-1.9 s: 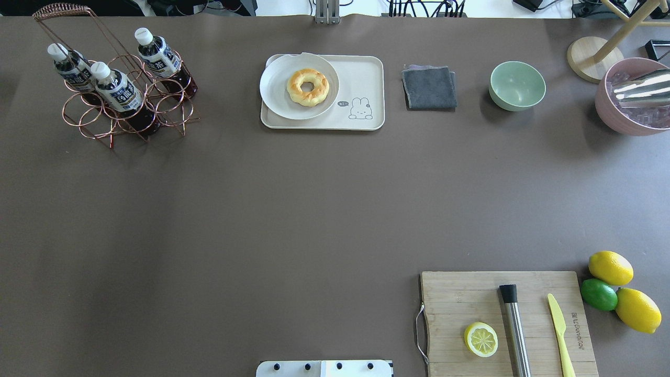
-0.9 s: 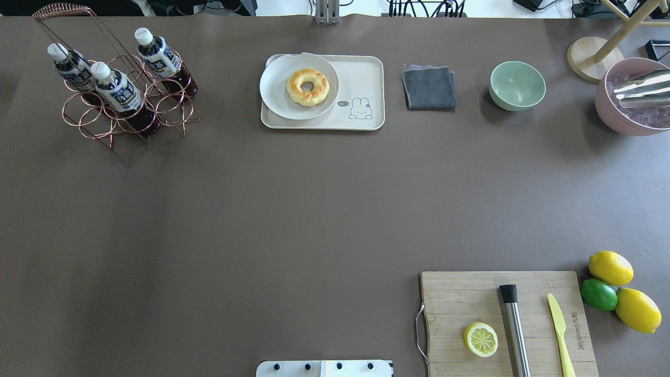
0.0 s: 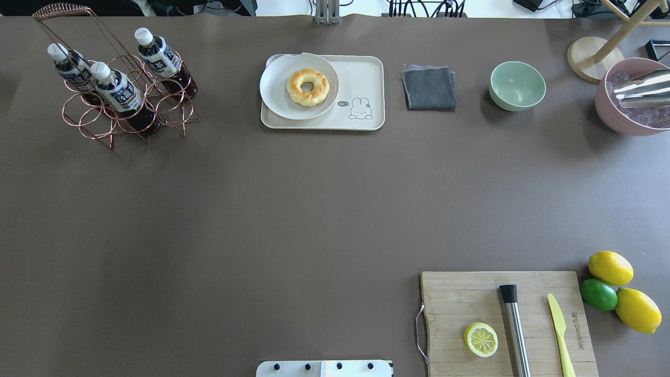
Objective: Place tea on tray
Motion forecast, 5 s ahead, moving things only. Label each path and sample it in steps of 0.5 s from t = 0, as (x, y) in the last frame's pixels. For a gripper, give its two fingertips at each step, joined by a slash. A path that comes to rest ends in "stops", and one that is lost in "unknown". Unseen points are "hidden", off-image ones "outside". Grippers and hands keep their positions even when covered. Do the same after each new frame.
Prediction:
tea bottle with white cap: (127, 102) (127, 102) (127, 102) (127, 102) (127, 102) (127, 102) (127, 102) (123, 97) (116, 89) (109, 80) (92, 66)
robot's left gripper: outside outside (13, 93)/(57, 90) (60, 93)/(102, 92) (74, 84)/(114, 86) (81, 73)/(119, 75) (86, 67)/(121, 68) (94, 67)/(117, 68) (97, 66)/(112, 66) (83, 44)/(99, 43) (50, 17)/(67, 15)

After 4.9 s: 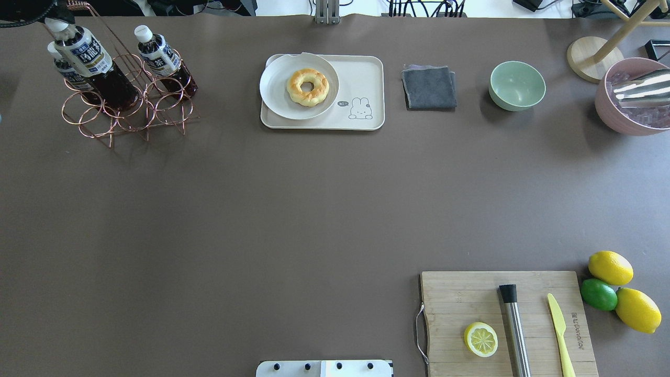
tea bottle with white cap: (94, 67) (84, 60) (120, 76) (220, 117) (286, 151) (302, 172) (316, 191) (317, 195) (318, 198) (319, 202) (320, 206)
robot's left gripper: (53, 18)/(70, 17) outside (68, 16)/(89, 16) (199, 70)/(218, 71) (274, 112)/(292, 115) (303, 145)/(321, 148) (307, 156)/(324, 159) (308, 160)/(325, 163) (309, 163)/(326, 166) (310, 166)/(327, 169) (312, 170)/(329, 172)

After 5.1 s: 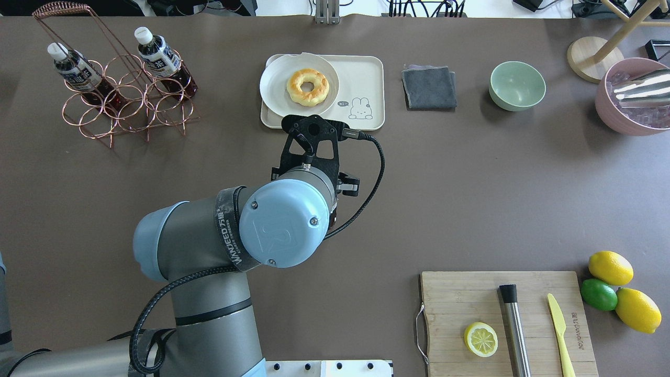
robot's left gripper: (313, 170)/(330, 173) (313, 172)/(330, 175) (313, 173)/(331, 176) (304, 171)/(340, 177) (283, 145)/(322, 150) (165, 80)/(207, 90) (24, 59)/(70, 73) outside outside outside outside
robot's right gripper: outside outside outside outside outside outside outside outside (529, 148)/(567, 149) (379, 179)/(428, 182) (296, 200)/(348, 203)

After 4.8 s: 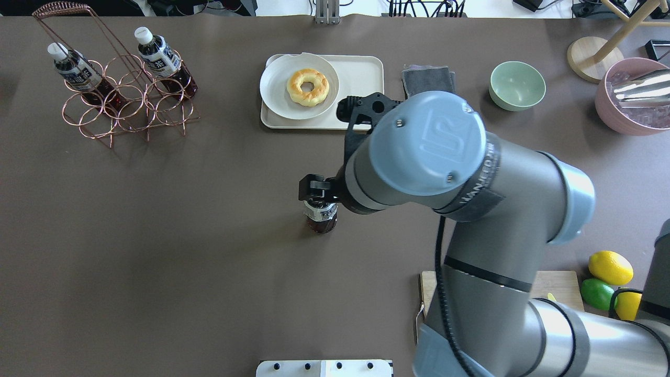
tea bottle with white cap: (320, 206) (320, 206) (320, 206) (320, 206) (320, 206) (320, 206) (321, 197) (324, 185) (347, 136) (363, 89) (358, 66)
robot's right gripper: (320, 198)/(372, 200) (291, 197)/(338, 200) (301, 192)/(341, 193) (303, 192)/(339, 192) (301, 192)/(332, 193) (304, 193)/(325, 193) (305, 192)/(323, 193) (310, 173)/(328, 174) (339, 117)/(357, 118) (357, 62)/(373, 63) (352, 38)/(368, 39)

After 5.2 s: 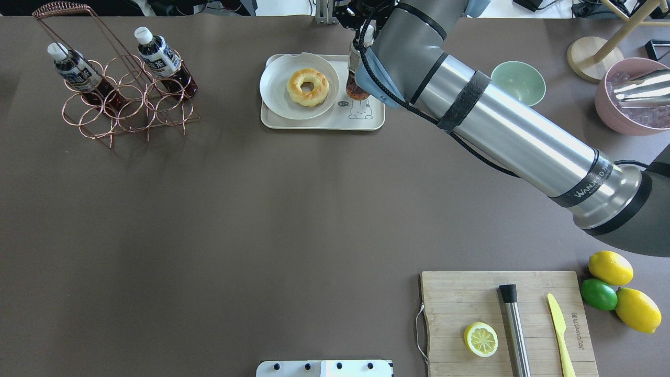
robot's right gripper: (354, 38)/(369, 39) (355, 39)/(370, 40) (356, 42)/(371, 43) (358, 44)/(373, 45) (349, 41)/(380, 43) (398, 62)/(440, 63) (508, 116)/(550, 111) (641, 145)/outside outside outside outside

